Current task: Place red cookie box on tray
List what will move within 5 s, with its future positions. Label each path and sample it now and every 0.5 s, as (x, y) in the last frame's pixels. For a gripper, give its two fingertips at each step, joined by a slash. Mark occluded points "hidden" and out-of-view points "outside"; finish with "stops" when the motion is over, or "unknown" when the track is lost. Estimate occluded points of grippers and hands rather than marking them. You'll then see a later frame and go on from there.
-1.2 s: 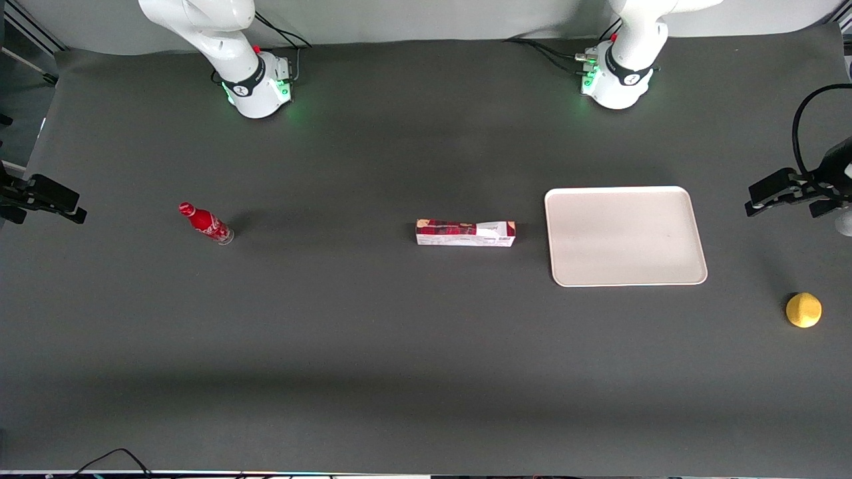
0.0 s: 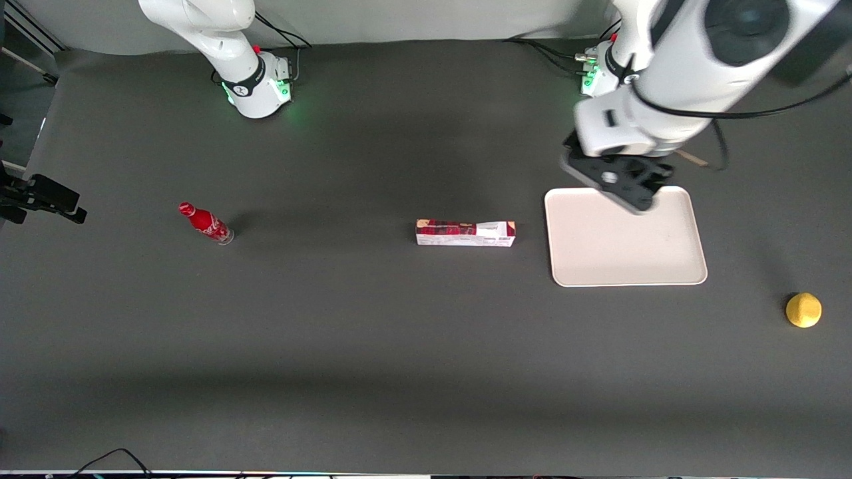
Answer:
red cookie box: (466, 233) (466, 233) (466, 233) (466, 233) (466, 233) (466, 233) (466, 234) (467, 236) (497, 249) (582, 268) (704, 253)
gripper: (575, 162)/(620, 192) (503, 166)/(525, 202) (482, 188)/(494, 224) (472, 205)/(480, 240) (468, 213)/(475, 246) (462, 214)/(469, 246) (464, 224)/(470, 249) (466, 236)/(467, 240) (490, 248)/(492, 251) (586, 249)/(589, 251) (706, 251)/(710, 252)

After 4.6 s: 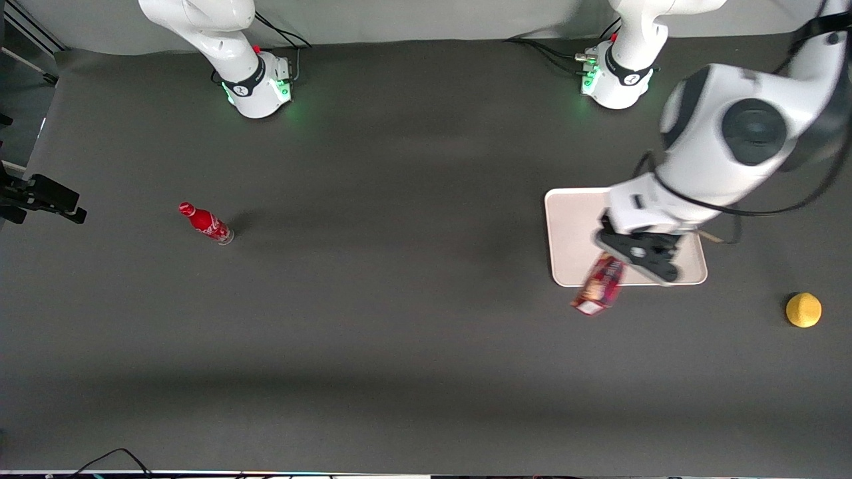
red cookie box: (610, 271) (720, 250) (710, 243) (695, 236) (687, 232) stops
gripper: (614, 251)/(618, 254) (717, 248)/(721, 249) (719, 241)/(722, 241) (689, 233)/(693, 233) (683, 231)/(686, 231) (676, 232)/(698, 233) (689, 241)/(728, 243) (721, 246)/(766, 250) (732, 231)/(786, 237) (742, 204)/(803, 210) (755, 199)/(817, 203)

